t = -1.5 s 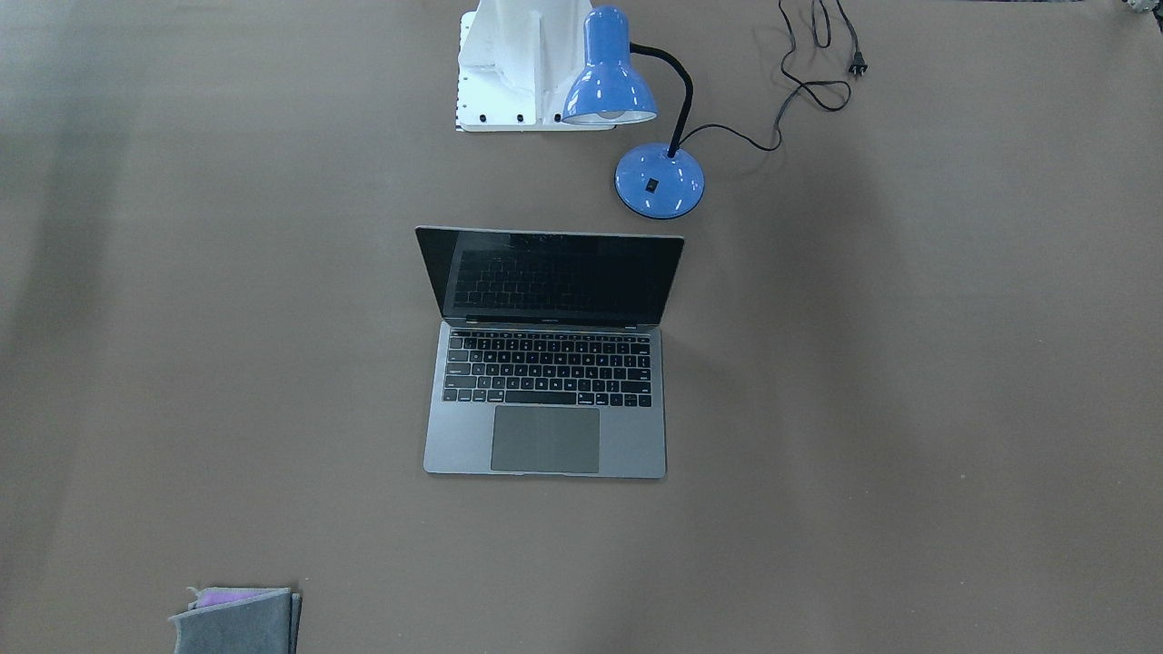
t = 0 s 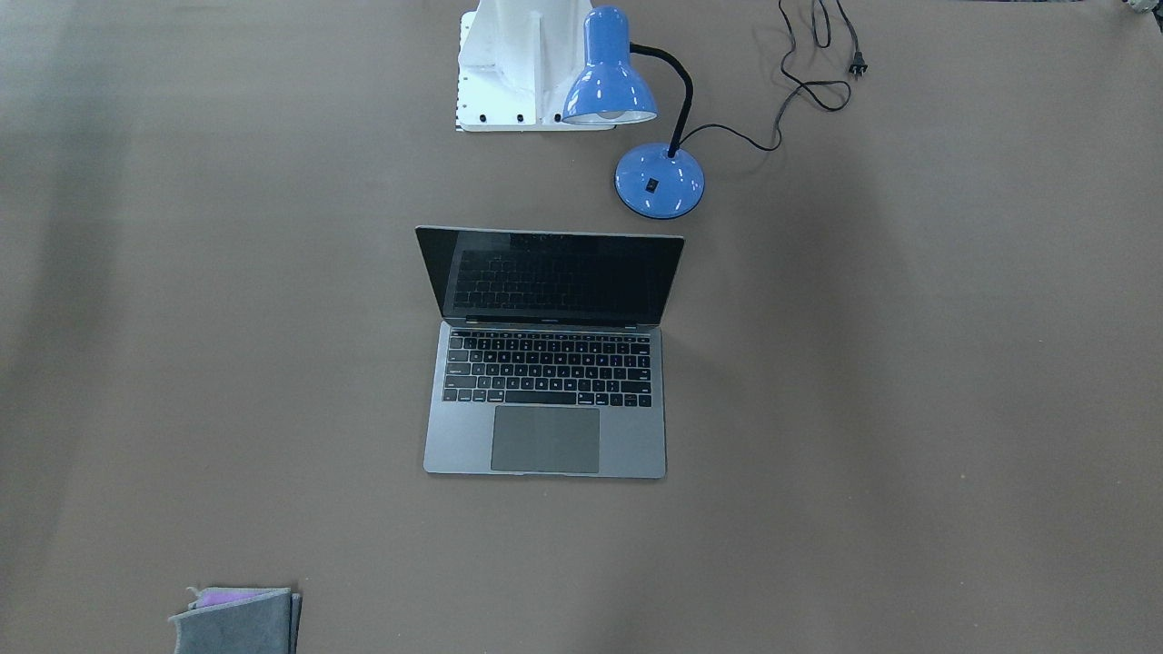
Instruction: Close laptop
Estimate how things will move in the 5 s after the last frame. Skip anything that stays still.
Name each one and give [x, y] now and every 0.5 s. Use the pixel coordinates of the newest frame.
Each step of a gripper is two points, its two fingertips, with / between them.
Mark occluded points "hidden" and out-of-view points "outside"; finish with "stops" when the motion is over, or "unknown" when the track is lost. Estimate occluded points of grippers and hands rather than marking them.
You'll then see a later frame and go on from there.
robot's left gripper: outside outside outside/[1154, 240] [1071, 286]/[1020, 257] [898, 250]/[896, 249] [796, 219]/[796, 219] [708, 197]/[708, 197] [655, 199]/[655, 199] [644, 204]/[644, 204] [642, 204]/[642, 204] [644, 220]/[644, 220]
robot's right gripper: outside outside outside outside [10, 173]/[10, 173] [155, 184]/[155, 184] [296, 176]/[296, 176] [401, 170]/[401, 170] [451, 194]/[451, 194] [444, 223]/[444, 223] [438, 234]/[438, 234]

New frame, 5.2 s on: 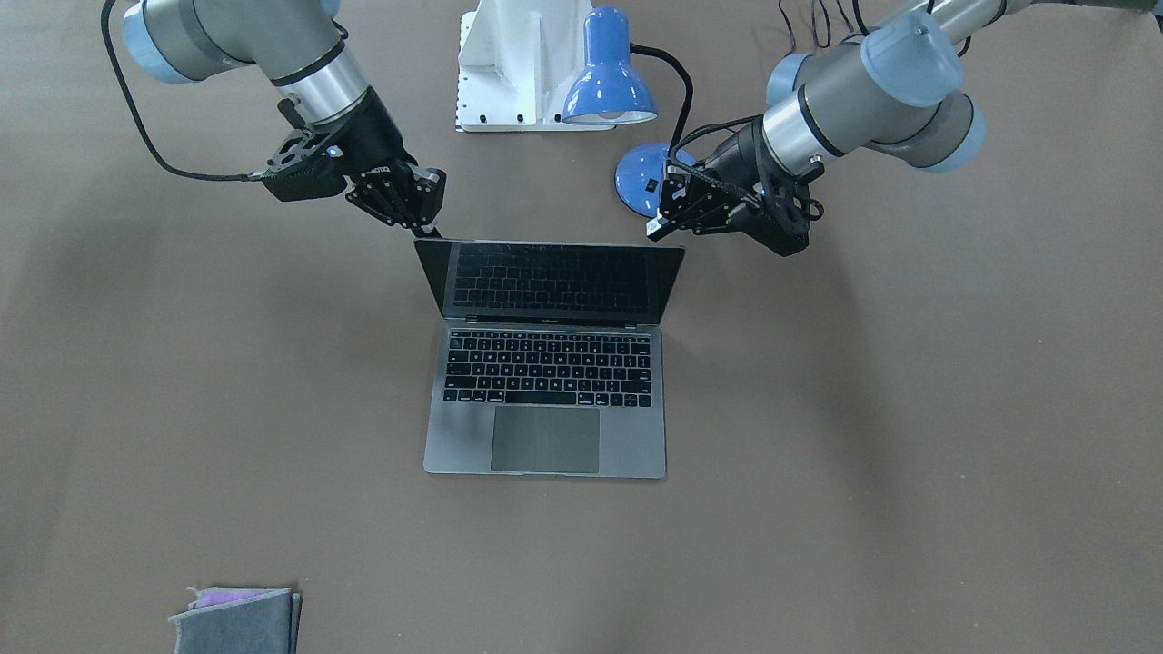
silver laptop: [549, 358] [547, 374] [546, 391] stops
robot's left gripper: [646, 235]/[646, 235] [648, 277]/[648, 277] [650, 322]/[650, 322] [655, 376]/[655, 376] [667, 424]/[667, 424] [660, 434]/[660, 434] [701, 403]/[701, 403] [891, 360]/[849, 348] [1142, 310]/[1057, 288] outside outside
robot's right gripper: [436, 247]/[436, 247] [424, 274]/[424, 274] [421, 309]/[421, 309] [423, 355]/[423, 355] [438, 400]/[438, 400] [438, 420]/[438, 420] [328, 413]/[328, 413] [123, 368]/[109, 367] outside outside outside

